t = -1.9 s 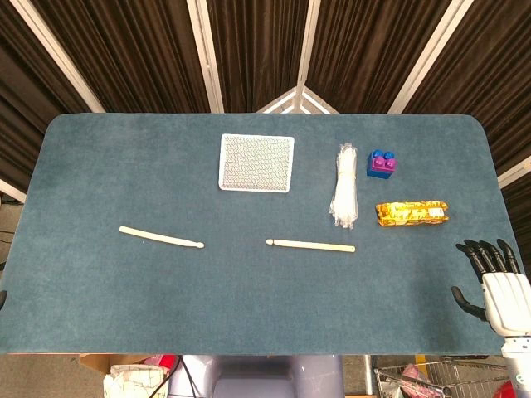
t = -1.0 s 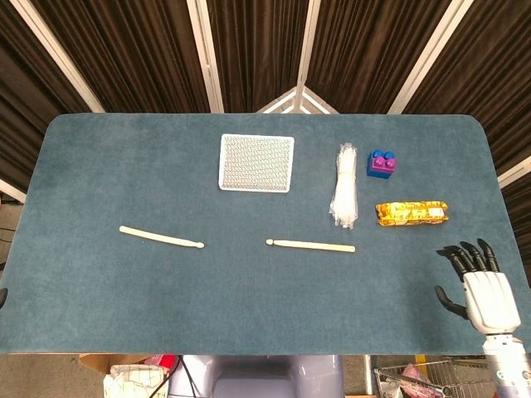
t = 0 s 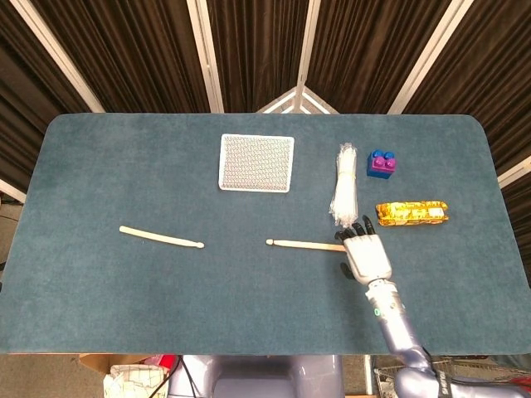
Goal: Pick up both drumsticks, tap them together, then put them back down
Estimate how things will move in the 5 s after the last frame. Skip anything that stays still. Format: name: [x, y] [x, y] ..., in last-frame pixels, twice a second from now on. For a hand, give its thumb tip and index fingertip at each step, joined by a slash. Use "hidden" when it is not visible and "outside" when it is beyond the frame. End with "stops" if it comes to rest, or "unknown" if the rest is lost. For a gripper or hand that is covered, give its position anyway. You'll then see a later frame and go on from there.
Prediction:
wooden drumstick: [310, 245] [310, 245] [310, 246] [309, 248] [309, 249] [309, 248] [305, 248] [300, 250] [318, 227] [344, 204] [370, 187]
left robot hand: [0, 283]/[0, 237] [1, 282]/[0, 236] [1, 282]/[0, 235] [2, 282]/[0, 235] [1, 282]/[0, 235] [2, 283]/[0, 235] [2, 283]/[0, 235] [2, 283]/[0, 235] [24, 272]/[21, 223] [57, 257]/[60, 212] [99, 241]/[109, 207]
right robot hand: [342, 264]/[336, 238] [335, 259]/[330, 236] [330, 254]/[326, 237] [327, 254]/[323, 241] [327, 255]/[323, 243] [326, 255]/[323, 244] [321, 258]/[318, 246] [315, 261]/[312, 250] [333, 240]/[332, 227] [359, 221]/[360, 208] [384, 209]/[388, 196]

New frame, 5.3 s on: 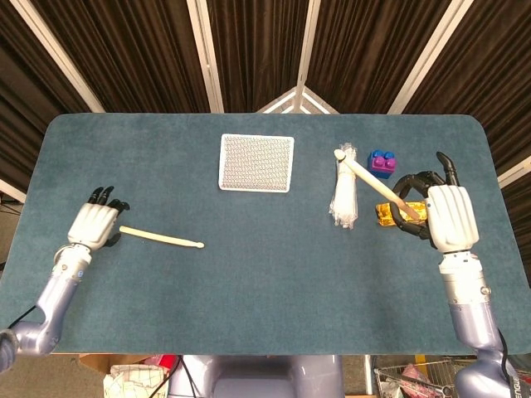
wooden drumstick: [162, 237] [162, 237] [162, 239] [161, 240] [162, 240] [162, 240] [162, 242] [161, 240] [160, 233] [158, 225] [173, 228]
wooden drumstick: [377, 185] [382, 188] [381, 191] [376, 193] [375, 194] [378, 193] [379, 193] [377, 192] [357, 188] [333, 182] [304, 175]
left robot hand: [119, 235]/[129, 208] [139, 243]/[148, 223] [134, 245]/[141, 230] [139, 246]/[145, 233] [143, 246]/[148, 235] [145, 245]/[149, 236] [147, 246]/[151, 238] [144, 244]/[149, 235] [144, 237]/[147, 228] [144, 230]/[146, 220] [167, 235]/[168, 224]
right robot hand: [392, 206]/[397, 193] [397, 209]/[401, 196] [394, 211]/[398, 197] [391, 213]/[394, 200] [390, 214]/[393, 201] [393, 213]/[397, 200] [393, 212]/[397, 199] [392, 212]/[395, 199] [373, 205]/[375, 192] [349, 197]/[350, 182] [322, 187]/[321, 174]

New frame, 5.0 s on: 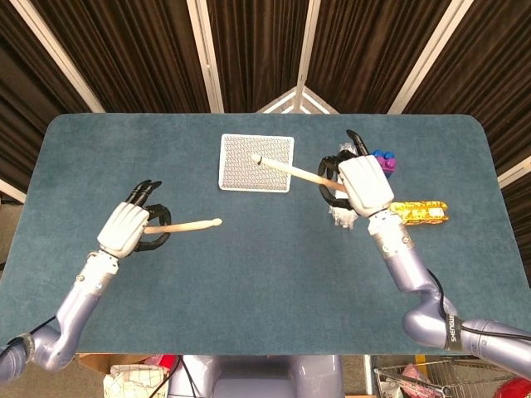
wooden drumstick: [173, 228] [206, 226] [227, 215] [245, 214] [255, 211] [266, 211] [270, 210] [260, 212] [228, 222] [185, 231] [170, 240]
wooden drumstick: [304, 175] [300, 181] [300, 186] [298, 189] [296, 191] [292, 195] [291, 196] [301, 192] [322, 189] [332, 205] [331, 221]
left robot hand: [167, 235]/[168, 224] [197, 234]/[197, 222] [214, 227]/[213, 215] [231, 226]/[229, 214] [244, 223]/[241, 211] [251, 223]/[249, 211] [255, 223]/[252, 211] [244, 224]/[243, 212] [211, 231]/[211, 220] [168, 238]/[170, 228] [154, 245]/[157, 236]
right robot hand: [322, 187]/[321, 174] [320, 192]/[319, 179] [322, 198]/[320, 185] [320, 201]/[318, 188] [319, 202]/[317, 188] [316, 204]/[314, 190] [316, 206]/[314, 192] [325, 203]/[323, 189] [344, 201]/[342, 188] [353, 213]/[351, 201] [349, 226]/[345, 214]

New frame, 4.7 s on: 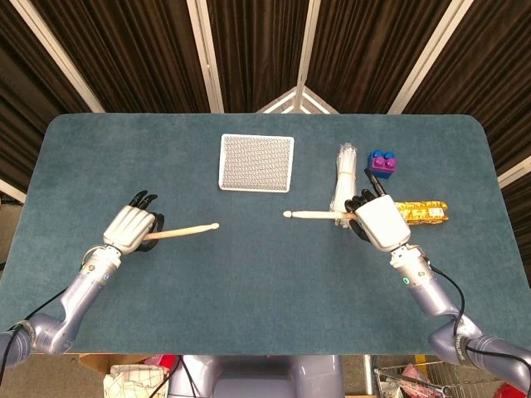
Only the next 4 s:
wooden drumstick: [173, 233] [168, 241] [161, 237] stops
wooden drumstick: [331, 216] [331, 224] [329, 231] [332, 235] [335, 238] stops
left robot hand: [157, 240]/[159, 231] [151, 246]/[155, 237] [145, 242]/[149, 233] [148, 243]/[152, 234] [147, 244]/[153, 233] [141, 242]/[153, 221] [129, 238]/[146, 202] [107, 251]/[125, 207] [51, 283]/[59, 232]
right robot hand: [352, 221]/[348, 210] [348, 229]/[343, 217] [345, 235]/[339, 225] [346, 240]/[341, 229] [348, 243]/[343, 231] [351, 245]/[346, 230] [355, 245]/[348, 228] [369, 244]/[361, 213] [399, 237]/[400, 190]

